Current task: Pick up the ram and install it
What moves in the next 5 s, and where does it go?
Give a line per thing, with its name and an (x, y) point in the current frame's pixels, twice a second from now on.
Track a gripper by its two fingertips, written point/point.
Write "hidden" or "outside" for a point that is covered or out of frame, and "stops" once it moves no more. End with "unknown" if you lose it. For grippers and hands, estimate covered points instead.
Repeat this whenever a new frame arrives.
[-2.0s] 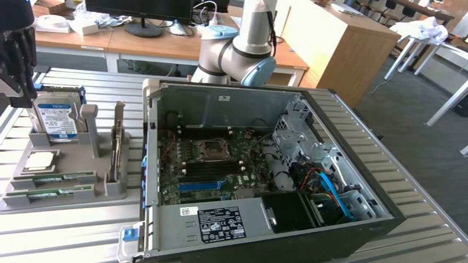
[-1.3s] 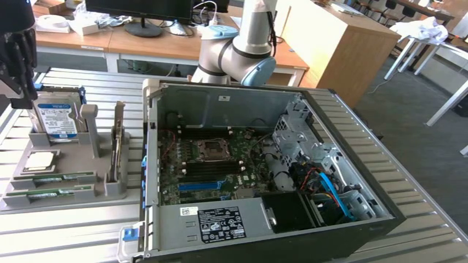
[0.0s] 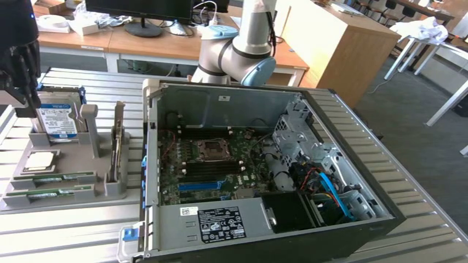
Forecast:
gripper: (34, 108)/(30, 116) (35, 111)/(32, 119) (37, 114)/(33, 122) (38, 117)/(34, 125) (39, 120)/(35, 128) (39, 122)/(36, 130) (40, 125)/(37, 133) (41, 127)/(38, 135) (43, 130)/(39, 138) (44, 133)/(40, 141) (45, 135)/(41, 143)

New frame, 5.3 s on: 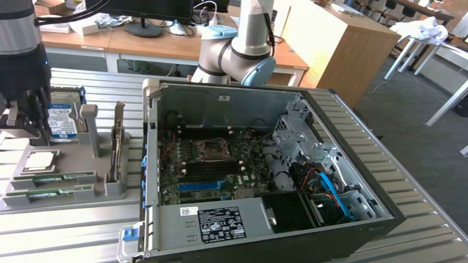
gripper: (45, 136)/(42, 144) (46, 138)/(43, 146) (47, 140)/(43, 148) (48, 142)/(44, 150) (49, 145)/(46, 153) (49, 147)/(46, 155) (50, 149)/(47, 157) (51, 151)/(48, 159) (52, 152)/(49, 161) stops

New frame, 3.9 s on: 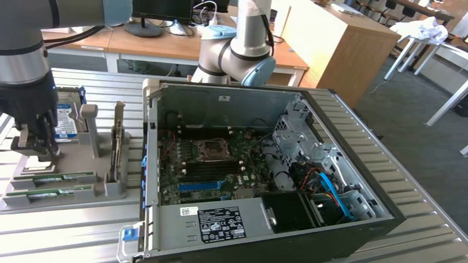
gripper: (52, 152)/(49, 160) (52, 154)/(49, 162) (53, 155)/(50, 163) (53, 155)/(50, 163) (52, 157)/(49, 165) (51, 159)/(48, 168) (50, 162)/(47, 171) (49, 165)/(46, 174) (48, 167)/(45, 176) stops

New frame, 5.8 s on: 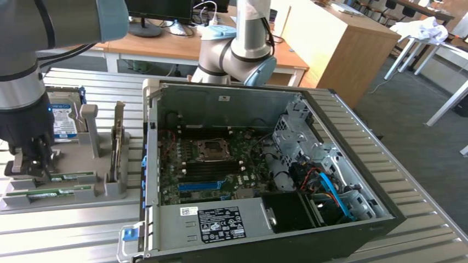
gripper: (48, 171)/(45, 180) (49, 173)/(46, 182) (50, 175)/(47, 184) (50, 176)/(47, 185) (51, 178)/(48, 186) (51, 179)/(49, 188) stops

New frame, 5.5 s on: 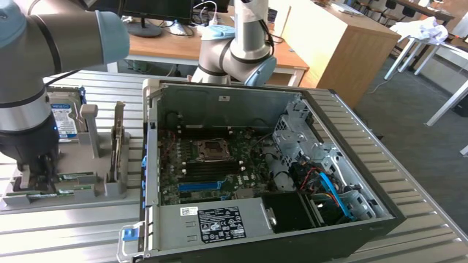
gripper: (53, 184)/(50, 193) (53, 184)/(50, 193) (54, 184)/(52, 193) (57, 184)/(55, 193) (60, 184)/(58, 193) (62, 184)/(60, 193) stops

